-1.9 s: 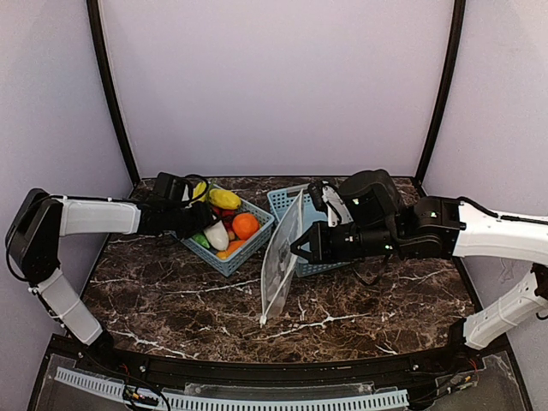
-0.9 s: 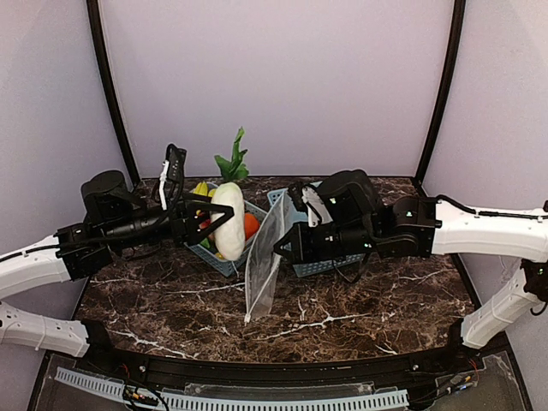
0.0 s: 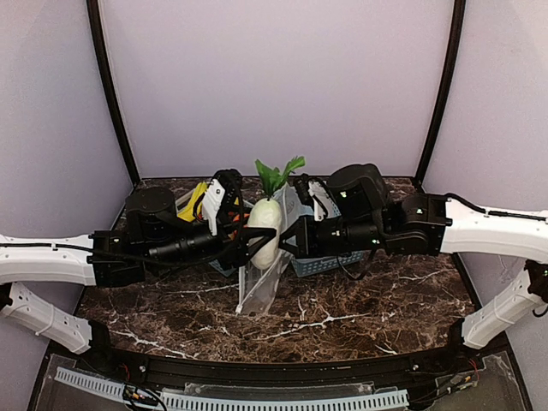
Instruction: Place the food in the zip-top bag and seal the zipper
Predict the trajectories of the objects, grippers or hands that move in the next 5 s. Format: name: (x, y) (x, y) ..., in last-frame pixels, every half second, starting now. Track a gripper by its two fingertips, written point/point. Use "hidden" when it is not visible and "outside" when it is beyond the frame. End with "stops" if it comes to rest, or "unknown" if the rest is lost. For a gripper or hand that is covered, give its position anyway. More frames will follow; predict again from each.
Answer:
clear zip-top bag: (265, 253) (267, 256) (269, 255) (267, 255) (270, 256) (268, 258) (267, 259) (271, 242) (273, 245) (276, 252) (276, 253)
white radish with green leaves: (267, 222) (265, 234) (264, 247) (267, 252) (272, 260) (272, 260) (272, 260) (275, 251) (280, 258) (284, 263) (284, 263)
robot's left gripper: (258, 213)/(274, 231) (256, 229)/(271, 248) (258, 245)/(273, 263) (261, 239)/(280, 255) (249, 226)/(275, 245) (219, 232)/(243, 237) (240, 263)/(247, 264) (249, 236)/(250, 236) (248, 243)/(248, 243) (232, 232)/(252, 232) (203, 209)/(227, 203)
robot's right gripper: (277, 243)/(277, 243) (278, 246)/(278, 246) (275, 241)/(275, 241) (277, 244)/(277, 244) (281, 246)/(281, 246) (282, 246)/(282, 246) (282, 245)/(282, 246) (297, 236)/(297, 236) (298, 239)/(298, 239) (296, 242)/(297, 242) (295, 243)/(296, 243)

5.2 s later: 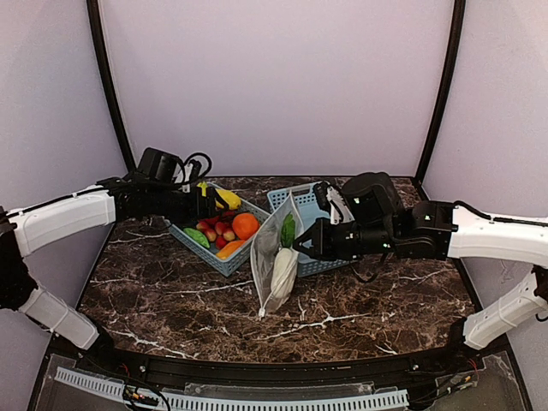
orange: (246, 226) (246, 226) (246, 226) (246, 226) (243, 222) (232, 210) (226, 200) (258, 214) (275, 232) (269, 239) (263, 252)
robot's left gripper: (205, 214)/(229, 208) (224, 234)/(246, 228) (230, 228)/(250, 223) (233, 228)/(255, 222) (236, 227)/(255, 221) (229, 220)/(247, 215) (213, 197)/(229, 195) (249, 205)/(258, 218) (273, 228)/(289, 242) (253, 230)/(274, 242) (249, 233)/(273, 247)

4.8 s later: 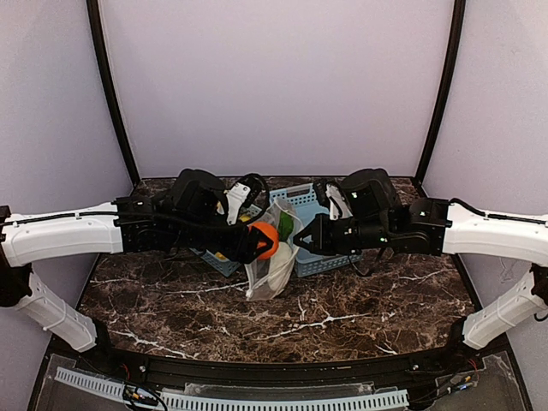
clear zip-top bag: (273, 251) (274, 251) (275, 252) (275, 252) (276, 252) (278, 245) (282, 240) (282, 244) stops
white radish with green leaves: (281, 257) (281, 254) (282, 253) (282, 253) (282, 253) (283, 248) (283, 245) (282, 249) stops
orange: (261, 240) (267, 271) (273, 281) (275, 282) (275, 283) (276, 278) (276, 273) (277, 277) stops
robot's left gripper: (249, 232)/(271, 244) (250, 233)/(276, 248) (253, 228)/(278, 242) (233, 229)/(256, 235) (241, 250)/(257, 252) (255, 245)/(257, 246) (261, 225)/(262, 225) (258, 239)/(262, 239) (225, 213)/(249, 212) (204, 194)/(226, 182) (211, 210)/(230, 194)
robot's right gripper: (296, 239)/(296, 239) (296, 239)/(296, 239) (296, 239)/(296, 239) (296, 239)/(296, 239) (296, 239)/(296, 239) (298, 235)/(298, 235) (309, 220)/(309, 220) (305, 236)/(306, 236) stops

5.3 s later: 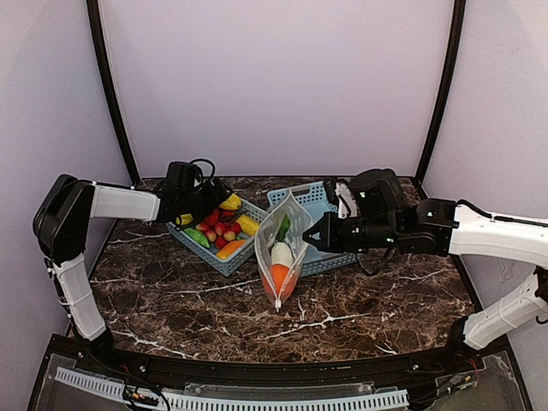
yellow mango: (225, 200) (225, 198) (225, 196) (220, 193) (219, 192) (247, 206) (281, 227) (278, 242) (286, 257) (283, 250) (283, 250)
robot's left gripper: (214, 208)/(232, 191) (218, 206)/(236, 190) (219, 206)/(233, 194) (217, 204)/(230, 193) (207, 203)/(219, 195) (239, 215)/(246, 218) (273, 236)/(283, 239) (264, 243)/(281, 244) (263, 236)/(286, 235) (255, 216)/(274, 218) (233, 236)/(253, 234)

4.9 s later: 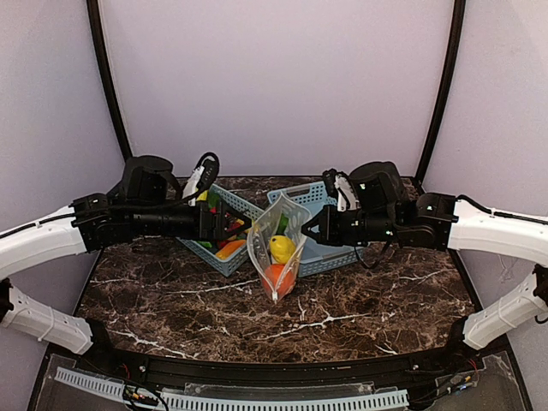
robot's left gripper: (230, 224)/(251, 223) (246, 247)/(257, 246) (257, 241)/(258, 241) (257, 227)/(258, 227) (248, 233)/(253, 231) (208, 216)/(227, 210) (221, 205)/(240, 216) (232, 209)/(247, 220) (233, 212)/(243, 220) (233, 214)/(239, 219) (237, 214)/(238, 214)

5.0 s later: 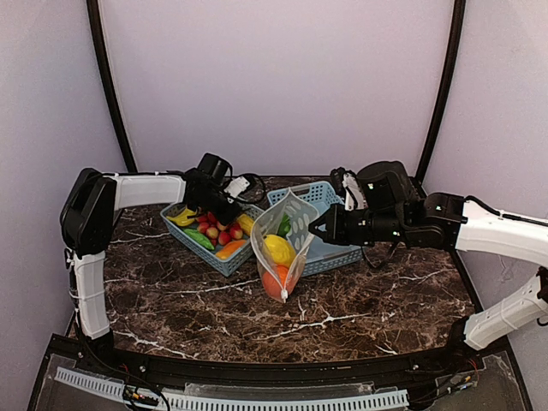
clear zip-top bag: (283, 243) (285, 244) (287, 246) (286, 247) (282, 247) (278, 248) (273, 252) (271, 254) (272, 254) (277, 257) (280, 257)
red lychee bunch: (219, 226) (226, 217) (220, 209) (227, 199) (255, 203) (276, 223) (270, 244) (267, 251) (269, 252) (275, 261) (271, 259)
robot's left gripper: (237, 214)/(238, 214) (232, 195)/(232, 195) (218, 183)/(218, 183) (228, 169)/(228, 170) (259, 154)/(259, 154) (280, 189)/(280, 190) (274, 213)/(275, 213) (265, 217)/(266, 217) (269, 218)/(270, 219) (285, 235)/(285, 236) (275, 220)/(276, 221)
robot's right gripper: (311, 226)/(312, 227) (313, 227)/(313, 227) (314, 228)/(315, 228) (309, 232)/(310, 232) (304, 229)/(304, 229) (303, 228)/(303, 228) (302, 227)/(302, 227) stops

